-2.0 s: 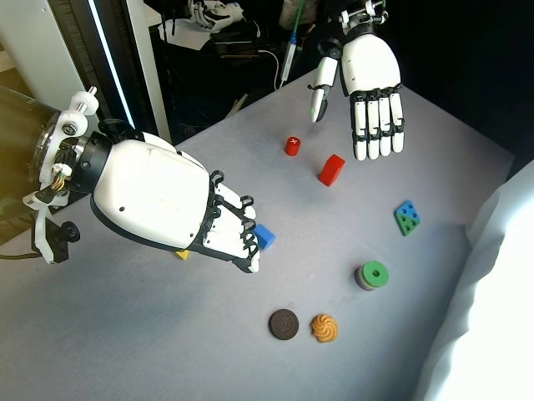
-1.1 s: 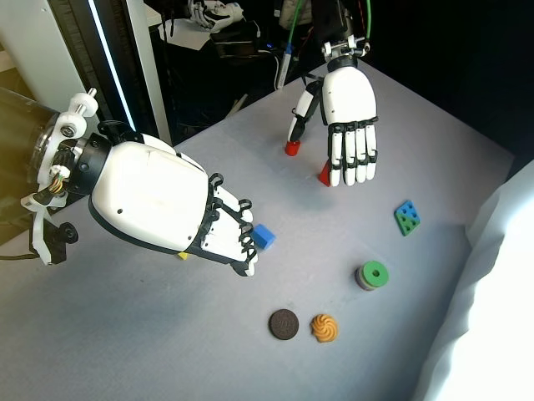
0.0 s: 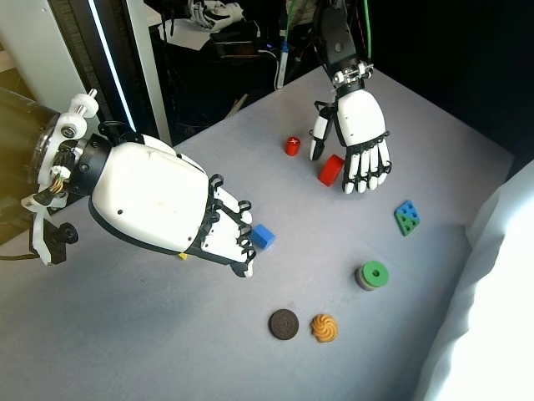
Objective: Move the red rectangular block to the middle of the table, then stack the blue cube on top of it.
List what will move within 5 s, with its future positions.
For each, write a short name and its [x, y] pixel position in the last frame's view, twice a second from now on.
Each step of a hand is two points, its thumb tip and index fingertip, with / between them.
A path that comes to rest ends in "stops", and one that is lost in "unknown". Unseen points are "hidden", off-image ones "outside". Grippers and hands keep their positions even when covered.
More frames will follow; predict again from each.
red rectangular block: [331, 170] [331, 170] [331, 170] [331, 170] [330, 169] [328, 166] [330, 167] [319, 169] [297, 179] [295, 184] [293, 186]
right robot hand: [313, 160]/[347, 192] [316, 166]/[348, 193] [317, 168]/[347, 192] [316, 169]/[343, 190] [316, 168]/[338, 186] [315, 167]/[332, 181] [316, 167]/[333, 184] [304, 169]/[323, 186] [285, 178]/[301, 195] [282, 183]/[299, 200] [280, 186]/[297, 201]

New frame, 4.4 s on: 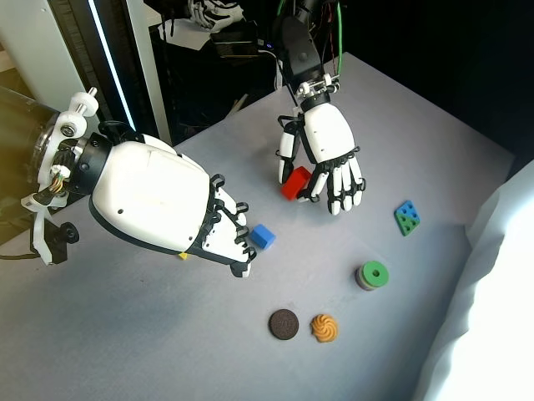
left robot hand: [209, 187]/[242, 220] [209, 186]/[240, 220] [209, 186]/[240, 220] [209, 192]/[242, 225] [217, 195]/[251, 225] [230, 212]/[270, 240] [240, 219]/[277, 243] [249, 224]/[281, 242] [257, 225]/[287, 240] [264, 221]/[295, 235] [267, 228]/[299, 242]
right robot hand: [282, 183]/[300, 200] [280, 185]/[297, 201] [280, 186]/[297, 202] [279, 188]/[305, 210] [274, 187]/[316, 215] [276, 180]/[340, 210] [302, 166]/[370, 192] [332, 152]/[400, 172] [344, 145]/[411, 161] [339, 143]/[405, 161] [338, 143]/[402, 161]

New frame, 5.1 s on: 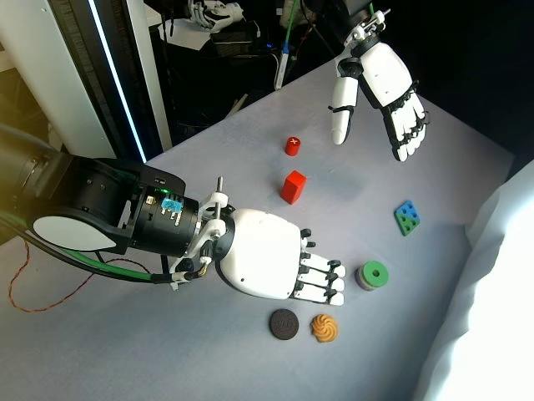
left robot hand: [267, 231]/[299, 246] [265, 212]/[299, 222] [262, 215]/[298, 225] [264, 222]/[301, 232] [259, 227]/[294, 239] [259, 231]/[293, 244] [256, 232]/[286, 246] [255, 231]/[279, 245] [255, 231]/[274, 243] [256, 231]/[274, 242] [282, 202]/[300, 213]

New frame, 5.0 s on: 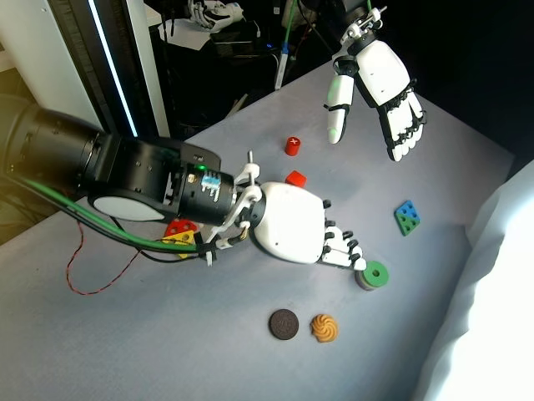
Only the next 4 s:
left robot hand: [282, 202]/[300, 213] [288, 185]/[306, 195] [294, 169]/[312, 177] [295, 162]/[313, 170] [293, 163]/[312, 170] [291, 164]/[310, 172] [289, 167]/[308, 175] [280, 170]/[314, 179] [248, 178]/[307, 201]

